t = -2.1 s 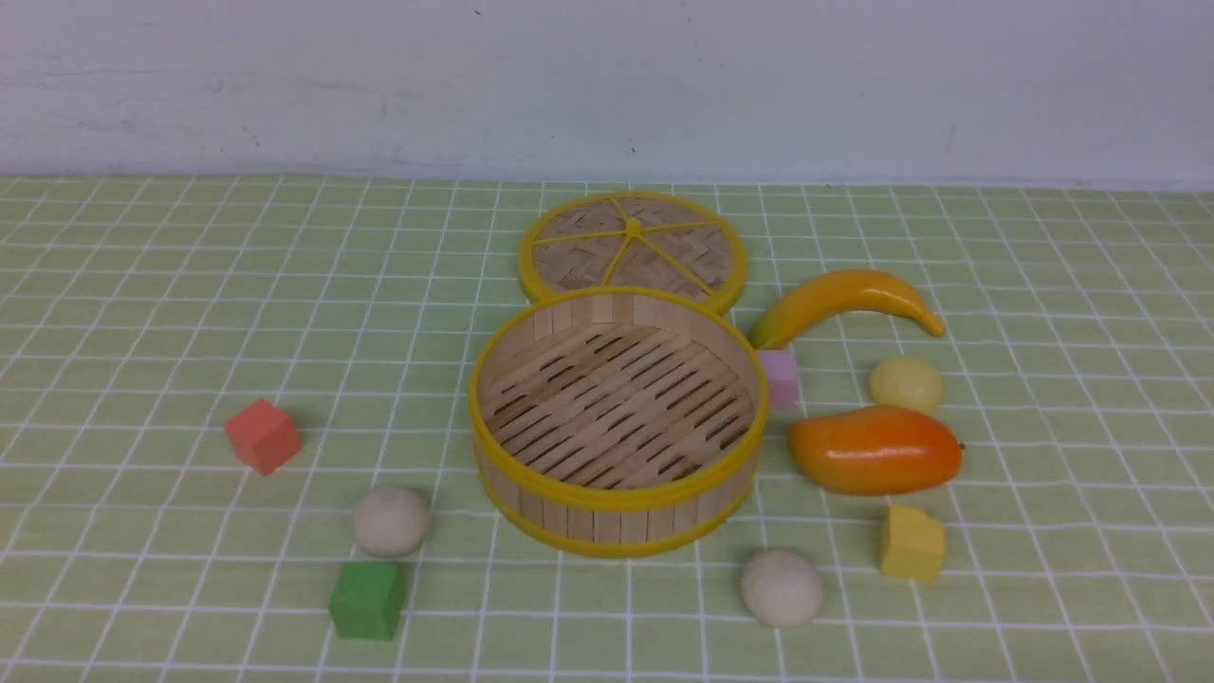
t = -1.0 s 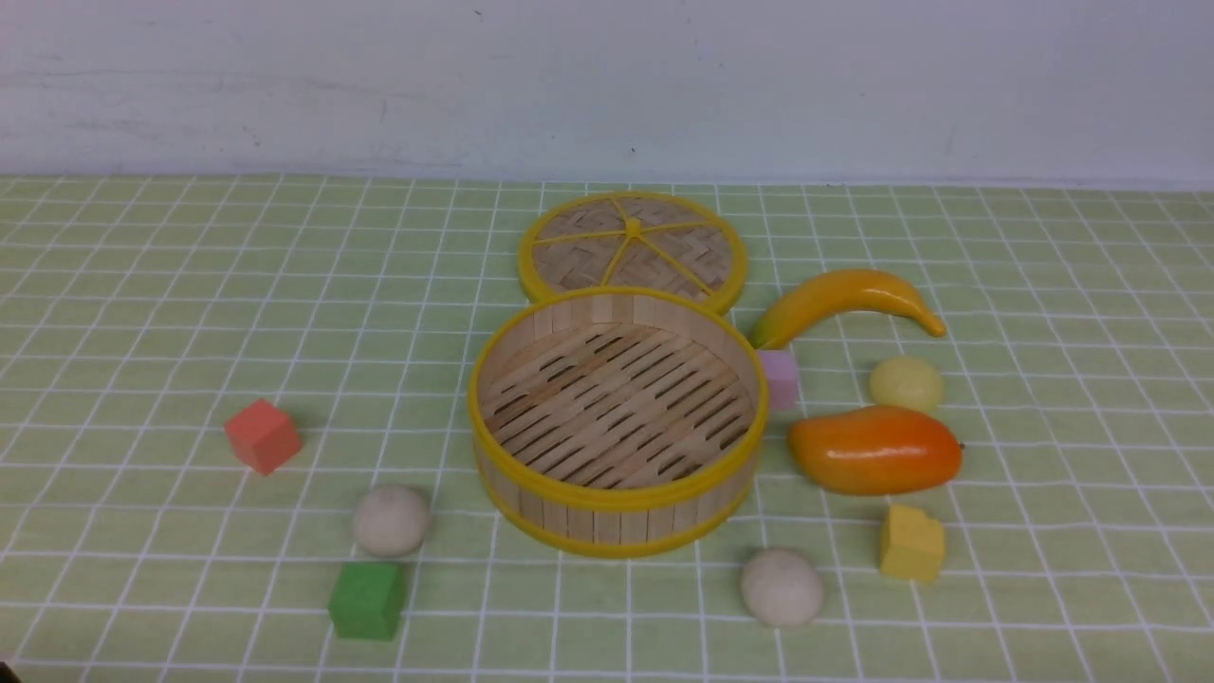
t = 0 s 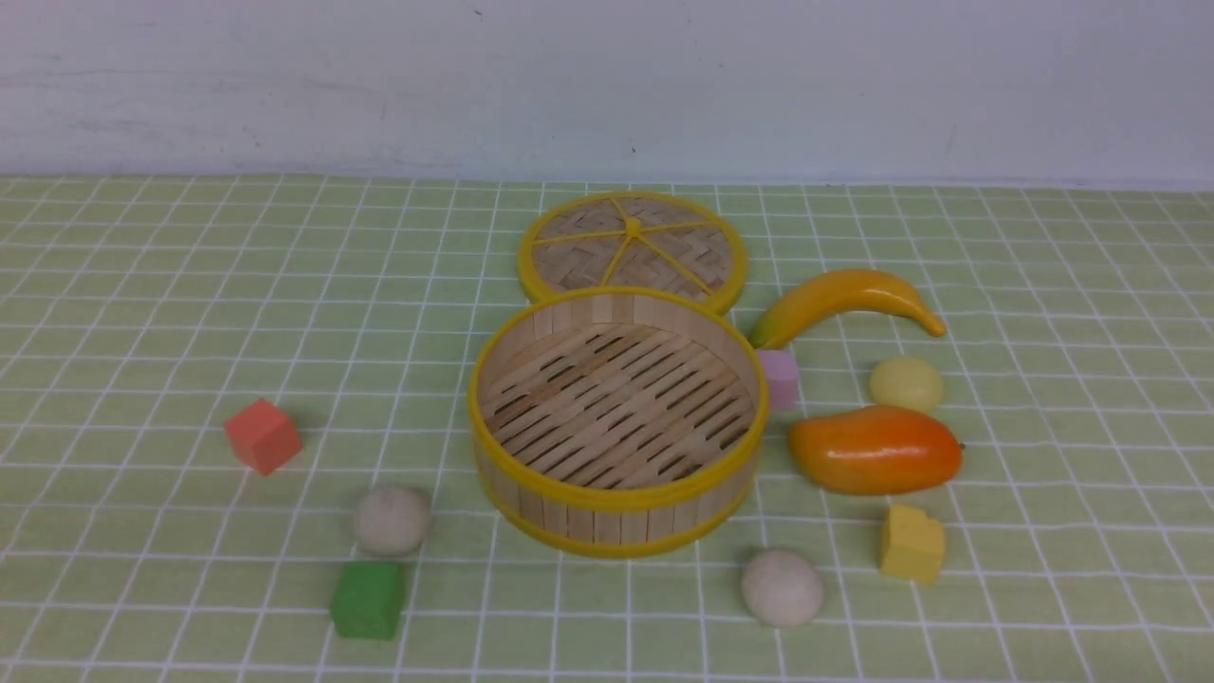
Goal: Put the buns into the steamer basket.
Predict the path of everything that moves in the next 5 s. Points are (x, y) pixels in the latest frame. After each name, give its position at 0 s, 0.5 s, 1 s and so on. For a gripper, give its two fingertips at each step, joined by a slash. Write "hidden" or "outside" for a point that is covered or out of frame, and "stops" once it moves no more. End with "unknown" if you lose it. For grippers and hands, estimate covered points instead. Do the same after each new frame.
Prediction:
white bun: (391, 520) (391, 520) (391, 520) (391, 520) (391, 524) (393, 493) (506, 362) (525, 409) stops
robot's left gripper: outside outside/(25, 124) (346, 417)/(387, 416) (367, 470)/(404, 473) (381, 502)/(414, 504) (393, 473)/(393, 473) (505, 344)/(506, 344) (505, 402)/(535, 395) (385, 283)/(448, 277) (58, 357)/(58, 357) outside

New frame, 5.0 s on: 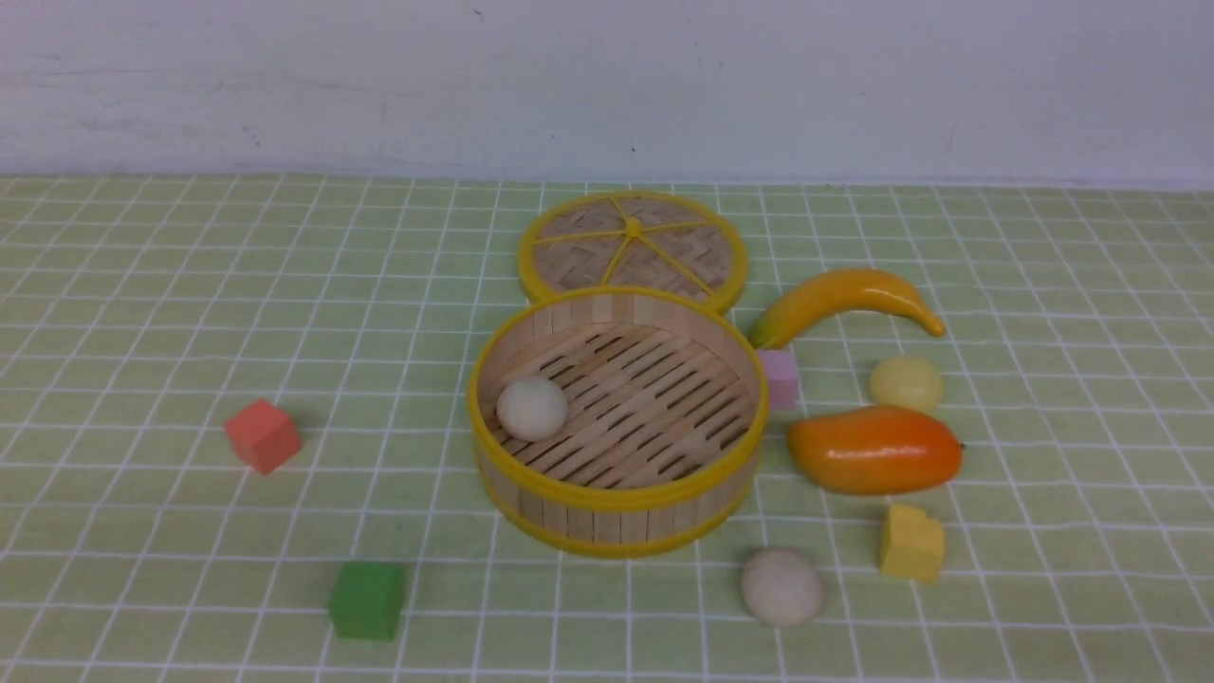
white bun: (782, 586) (782, 586) (782, 586) (782, 586) (782, 586) (782, 586) (785, 588) (789, 590) (718, 478) (657, 421) (655, 425)
robot's right gripper: outside outside (955, 449)/(995, 437) (860, 456)/(896, 437) (804, 543)/(837, 521) (753, 563)/(784, 540) (767, 573)/(796, 552) (785, 577)/(787, 575) (698, 354)/(700, 353) (664, 418)/(675, 413) (734, 292)/(801, 267)

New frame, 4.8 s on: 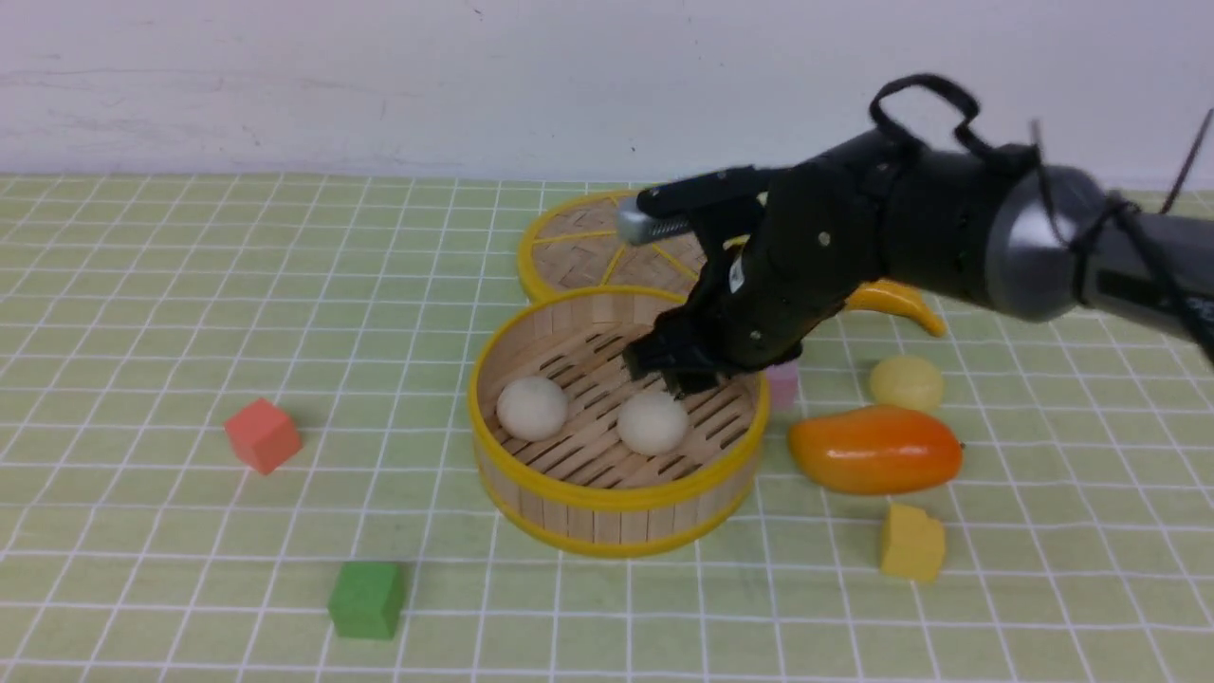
yellow bun: (907, 385) (907, 385) (903, 378) (882, 340) (846, 312) (750, 327) (654, 341) stops
robot's right gripper: (671, 376)/(721, 358) (885, 253)/(956, 237) (899, 340)/(944, 345) (908, 364)/(911, 364) (810, 265)/(812, 266) (655, 314)/(665, 315) (656, 228)/(707, 234) (1080, 189)/(1115, 185) outside outside outside

